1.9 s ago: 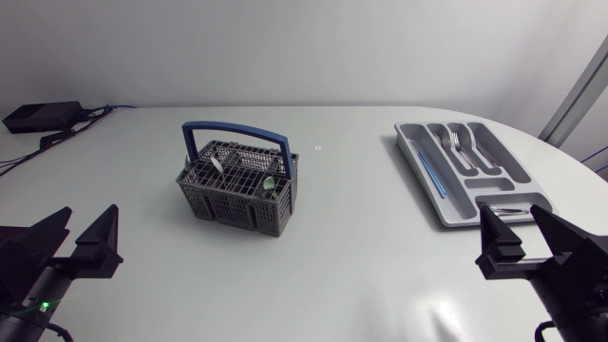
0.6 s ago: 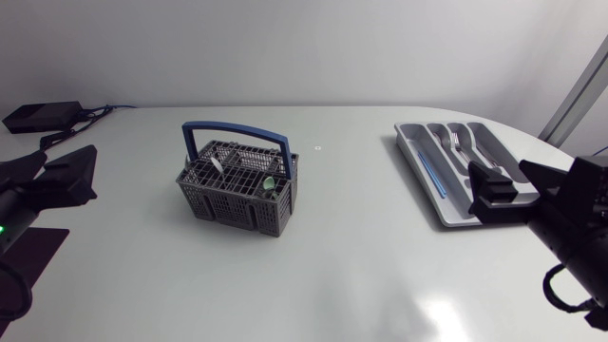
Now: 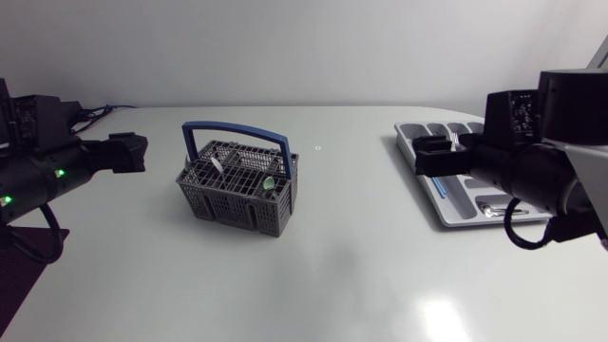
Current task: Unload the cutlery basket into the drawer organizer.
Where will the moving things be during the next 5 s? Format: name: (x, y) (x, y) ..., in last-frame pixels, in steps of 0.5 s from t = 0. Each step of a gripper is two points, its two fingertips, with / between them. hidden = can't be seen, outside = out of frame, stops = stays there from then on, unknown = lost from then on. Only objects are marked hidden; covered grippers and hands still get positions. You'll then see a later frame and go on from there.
robot's left gripper: (105, 150)/(153, 148) (128, 159)/(173, 157) (140, 157)/(184, 158) (142, 154)/(185, 156) (141, 150)/(184, 154) (140, 156)/(182, 160) (138, 158)/(180, 161) (137, 159)/(178, 162) (138, 161)/(179, 164) stops
robot's right gripper: (410, 144)/(459, 141) (323, 160)/(371, 154) (282, 177)/(329, 173) (250, 177)/(298, 178) (242, 186)/(287, 190) (246, 181)/(286, 200) (254, 175)/(280, 193) (261, 189)/(276, 198) (272, 190)/(274, 191) (266, 185)/(266, 185) (261, 158)/(261, 158)

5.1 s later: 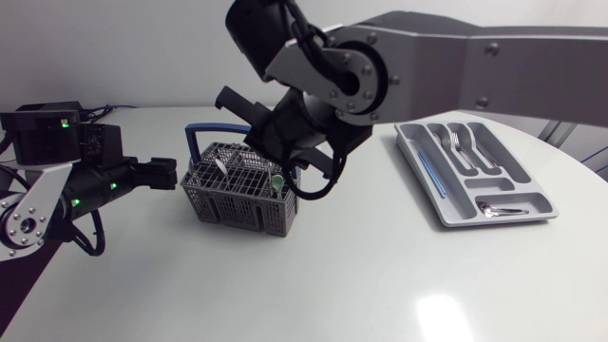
small metal spoon: (269, 174) (296, 144) (372, 148) (442, 183) (494, 184) (514, 194) (513, 202) (507, 207) stops
robot's left gripper: (140, 165)/(181, 168) (154, 178)/(195, 186) (183, 166)/(221, 185) (216, 161)/(251, 186) (234, 148)/(268, 176) (239, 152)/(269, 180) (244, 156)/(273, 185) (251, 158)/(278, 189) (253, 164)/(276, 191) (255, 170)/(275, 194) (264, 174)/(281, 194)
robot's right gripper: (262, 153)/(263, 153) (293, 116)/(294, 116) (368, 136)/(368, 136) (444, 170)/(444, 171) (490, 181)/(491, 181) (502, 186)/(503, 186) (495, 194)/(505, 192) (481, 186)/(497, 183) (444, 176)/(473, 170) (402, 169)/(445, 160) (385, 174)/(428, 165)

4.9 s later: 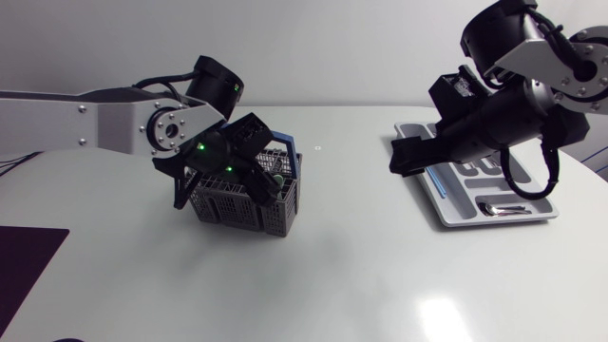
green plastic spoon: (278, 188) (278, 188) (278, 188) (271, 178) (263, 168) (256, 159) (263, 184) (269, 186) (281, 192) (293, 197) (319, 199)
robot's left gripper: (262, 176)/(280, 197) (269, 174)/(279, 186) (274, 190)/(276, 192) (272, 181)/(272, 181) (263, 174)/(264, 174) (247, 153)/(248, 153) (249, 176)/(250, 176) (256, 180)/(256, 181) (263, 187)/(263, 187) (258, 179)/(258, 179) (192, 113)/(192, 113)
robot's right gripper: (388, 172)/(431, 163) (382, 178)/(424, 168) (380, 184)/(423, 173) (378, 190)/(422, 179) (375, 192)/(419, 179) (347, 197)/(389, 181) (301, 198)/(339, 170) (277, 224)/(311, 191) (272, 206)/(286, 192) (278, 202)/(278, 201) (314, 207)/(314, 207)

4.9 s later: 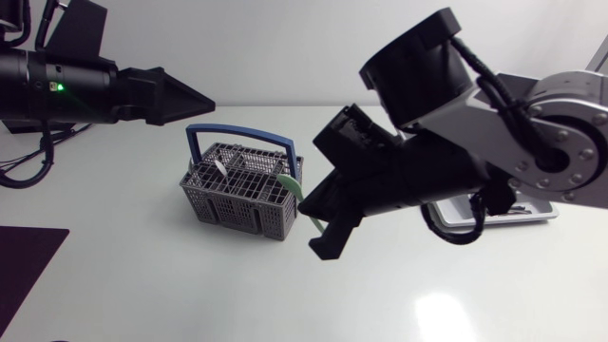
green plastic spoon: (303, 201) (384, 189) (447, 193) (494, 209) (502, 210) (511, 211) (516, 212) stops
robot's left gripper: (205, 115)/(205, 116) (179, 136)/(180, 136) (187, 155)/(188, 155) (194, 161)/(195, 161) (200, 163)/(200, 163) (201, 164)/(201, 164) (195, 167)/(196, 167) (193, 176)/(194, 176) (190, 173)/(191, 173) stops
robot's right gripper: (299, 212)/(299, 212) (376, 193)/(376, 193) (435, 196)/(435, 196) (484, 213)/(484, 213) (506, 201)/(506, 201) (510, 215)/(512, 196) (490, 187)/(502, 153) (453, 177)/(472, 140) (436, 186)/(453, 149) (429, 187)/(446, 149) (426, 189)/(443, 151)

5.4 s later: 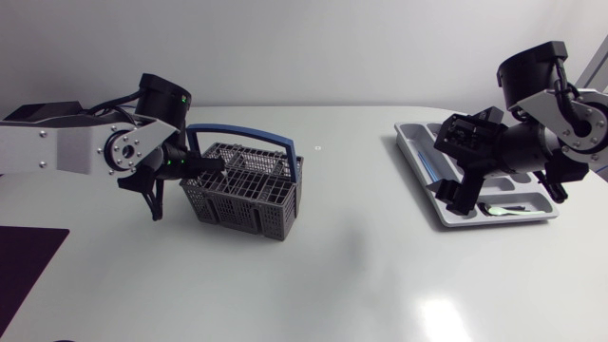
shiny metal spoon: hidden hidden (184, 166) (180, 162) (181, 154) (190, 154) (201, 162) (211, 166) (217, 169) stops
robot's left gripper: (188, 171)/(188, 171) (186, 165)/(186, 165) (176, 152)/(177, 152) (161, 142)/(162, 142) (160, 132)/(161, 132) (170, 141)/(170, 141) (184, 147)/(184, 147) (194, 154)/(194, 154) (200, 157)/(200, 157) (203, 158)/(203, 158) (197, 153)/(211, 147)
robot's right gripper: (426, 192)/(442, 154) (425, 194)/(441, 156) (424, 195)/(440, 157) (421, 194)/(437, 155) (398, 197)/(417, 154) (337, 187)/(358, 141) (272, 197)/(295, 153) (235, 196)/(258, 154) (216, 191)/(234, 161) (220, 179)/(224, 173) (220, 180)/(220, 180)

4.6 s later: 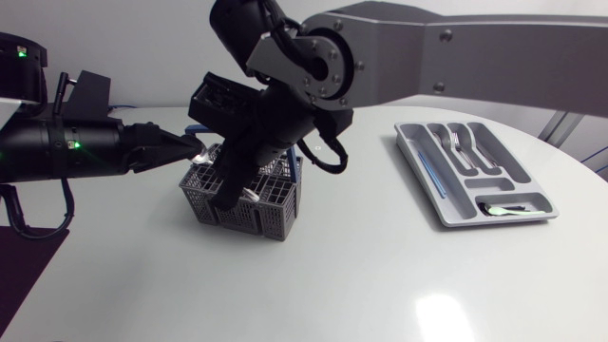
shiny metal spoon: (219, 170) (219, 173) (283, 179) (354, 188) (432, 197) (492, 203) (515, 205) (508, 204) stops
robot's left gripper: (203, 158)/(203, 158) (193, 148)/(211, 140) (171, 152)/(194, 131) (173, 182)/(204, 154) (184, 190)/(219, 162) (195, 187)/(230, 161) (205, 184)/(241, 159) (204, 185)/(238, 161) (204, 178)/(229, 162) (211, 179)/(229, 168) (218, 177)/(226, 173)
robot's right gripper: (220, 178)/(222, 175) (221, 182)/(221, 182) (271, 204)/(272, 204) (350, 196)/(350, 196) (437, 203)/(437, 202) (490, 206)/(490, 206) (515, 208)/(515, 208) (520, 218)/(516, 193) (508, 204)/(505, 169) (465, 203)/(464, 161) (427, 216)/(426, 172)

